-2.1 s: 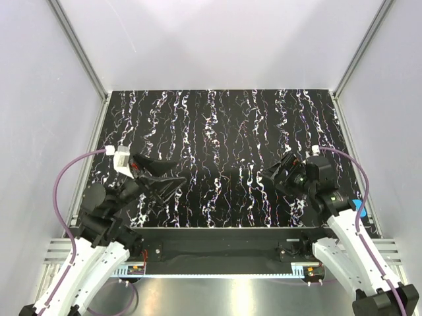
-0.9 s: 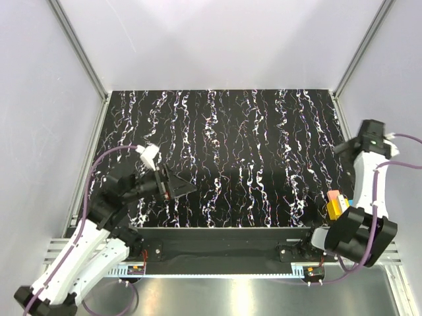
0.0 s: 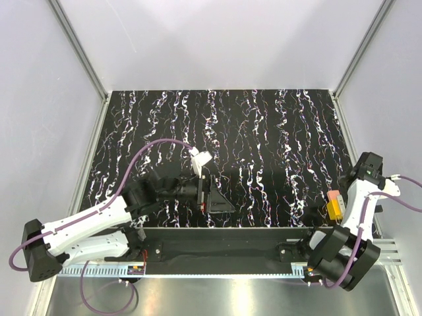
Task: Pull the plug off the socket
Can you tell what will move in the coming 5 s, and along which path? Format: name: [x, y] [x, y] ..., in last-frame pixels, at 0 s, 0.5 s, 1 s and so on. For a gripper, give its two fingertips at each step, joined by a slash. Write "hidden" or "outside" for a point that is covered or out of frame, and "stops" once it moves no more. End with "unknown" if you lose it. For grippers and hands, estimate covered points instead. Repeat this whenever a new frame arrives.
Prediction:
yellow cube socket: [337, 209] [337, 209] [337, 209] [336, 209] [336, 209] [336, 209] [336, 209] [335, 209] [335, 209] [322, 201] [315, 197]
white plug: [342, 204] [341, 205] [340, 205] [339, 205] [339, 205] [338, 205] [338, 205] [338, 205] [337, 204] [324, 199] [319, 195]
pink plug: [334, 196] [334, 196] [333, 196] [333, 196] [333, 196] [333, 196] [333, 196] [333, 196] [333, 196] [318, 187] [311, 184]
robot's left gripper: [225, 204]/[235, 209] [222, 205]/[231, 210] [222, 205]/[231, 210] [222, 205]/[231, 209] [229, 205]/[238, 209] [233, 208]/[240, 213] [238, 206]/[242, 212] [237, 205]/[241, 211] [236, 205]/[240, 210] [257, 203]/[265, 206] [294, 202]/[303, 203]
robot's right gripper: [344, 189]/[351, 212] [343, 190]/[349, 212] [343, 189]/[348, 211] [342, 184]/[346, 203] [343, 188]/[348, 210] [342, 191]/[350, 213] [345, 198]/[351, 218] [345, 200]/[350, 219] [344, 201]/[348, 216] [322, 189]/[328, 203] [321, 189]/[327, 203]

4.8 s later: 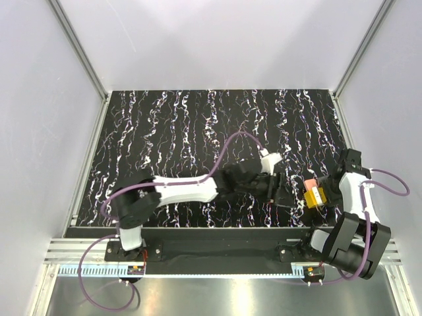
yellow cube socket: [315, 197] [316, 197] [302, 198] [289, 197] [289, 196] [289, 196] [289, 196] [289, 196] [289, 197] [288, 195] [287, 193]
white plug: [317, 196] [322, 193] [308, 195] [292, 193] [285, 192] [286, 192] [286, 192] [286, 192] [286, 189] [285, 186] [284, 185]
pink plug: [311, 184] [311, 184] [299, 185] [284, 184] [285, 182] [285, 183] [286, 183] [287, 183] [291, 182] [289, 180] [287, 178]
robot's left gripper: [285, 203]/[295, 205] [298, 199]/[306, 201] [278, 198]/[288, 201] [271, 193]/[282, 197] [266, 193]/[278, 197] [277, 195]/[287, 197] [279, 195]/[288, 197] [282, 194]/[290, 195] [284, 192]/[286, 192] [283, 190]/[285, 190] [282, 187]/[284, 187]
robot's right gripper: [321, 189]/[327, 203] [323, 188]/[329, 201] [310, 189]/[316, 203] [294, 186]/[300, 200] [293, 181]/[303, 201] [309, 177]/[315, 183] [301, 188]/[301, 188] [296, 192]/[296, 192] [295, 191]/[295, 191] [294, 189]/[294, 189] [293, 187]/[293, 187]

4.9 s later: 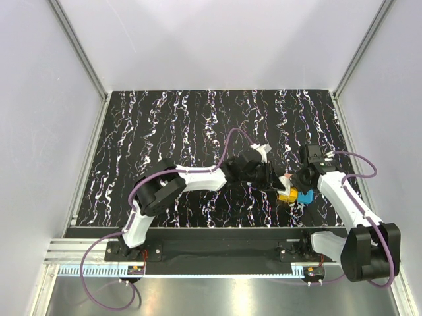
yellow cube socket: [288, 194] [286, 191] [285, 190] [285, 189] [284, 187] [284, 186] [284, 186] [284, 186] [286, 190] stops
white plug: [284, 186] [283, 184] [281, 182] [281, 182] [279, 172] [258, 165] [197, 173] hidden hidden [164, 184] [164, 184]
robot's left gripper: [282, 189]/[284, 188] [281, 185]/[283, 185] [279, 185]/[281, 184] [279, 184]/[281, 183] [279, 173]/[281, 173] [270, 166]/[272, 166] [190, 175]/[192, 175] [168, 186]/[171, 185] [165, 183]/[168, 182] [164, 183]/[167, 183] [156, 182]/[173, 181]

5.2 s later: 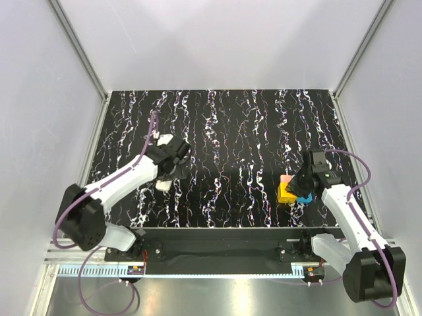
robot's left gripper: [158, 179]/[177, 177] [194, 185]/[211, 180] [231, 183]/[247, 182] [235, 187]/[248, 189] [230, 189]/[242, 193] [224, 187]/[235, 191] [223, 187]/[234, 191] [222, 189]/[234, 193] [226, 190]/[238, 193] stops
robot's right gripper: [286, 188]/[288, 190] [282, 187]/[283, 189] [285, 188]/[288, 191] [285, 187]/[291, 191] [277, 181]/[294, 193] [282, 178]/[289, 181] [281, 178]/[282, 178] [277, 187]/[278, 187] [275, 181]/[295, 195] [283, 183]/[297, 200] [286, 185]/[299, 200]

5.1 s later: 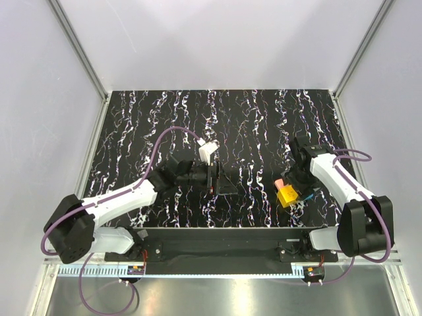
yellow cube socket: [288, 196] [287, 196] [287, 194] [284, 191] [280, 189] [278, 188] [278, 188] [278, 188] [276, 188] [275, 187] [272, 186]
pink plug: [280, 184] [279, 184] [276, 184] [272, 183] [268, 181] [266, 181] [265, 181] [265, 181] [264, 180] [263, 179] [260, 178]
robot's left gripper: [227, 188]/[238, 191] [227, 188]/[238, 191] [231, 190]/[241, 191] [253, 183]/[259, 181] [261, 192]/[268, 190] [258, 186]/[263, 184] [262, 183]/[267, 180] [263, 181]/[265, 179] [261, 180]/[263, 178] [259, 179]/[262, 177] [256, 178]/[259, 176]
robot's right gripper: [287, 185]/[298, 199] [287, 187]/[297, 199] [284, 186]/[297, 195] [280, 183]/[294, 190] [275, 181]/[288, 187] [273, 181]/[286, 187] [273, 181]/[286, 187] [273, 181]/[286, 187] [272, 181]/[285, 188] stops

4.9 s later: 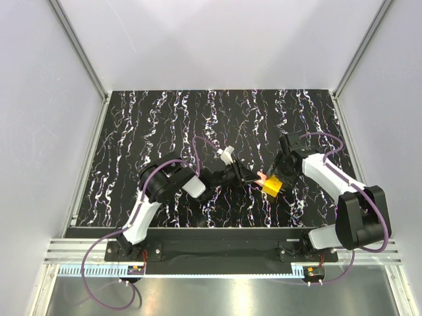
pink plug: [260, 178] [255, 174] [245, 174] [214, 181] [192, 188] [186, 188] [181, 190] [181, 190] [181, 190] hidden hidden
robot's left gripper: [256, 179]/[259, 176] [250, 174]/[253, 172] [241, 174]/[244, 172] [212, 180]/[216, 178] [185, 189]/[190, 188] [181, 187]/[186, 185] [170, 191]/[183, 186] [185, 187]/[196, 185] [213, 186]/[223, 186] [241, 184]/[249, 184] [261, 194]/[265, 195]
robot's right gripper: [270, 180]/[283, 188] [270, 180]/[282, 187] [270, 180]/[282, 187] [270, 179]/[282, 187] [270, 179]/[282, 187] [270, 180]/[282, 187] [269, 180]/[282, 187] [267, 179]/[280, 185] [267, 180]/[281, 186] [273, 187]/[293, 196] [298, 185]/[299, 185]

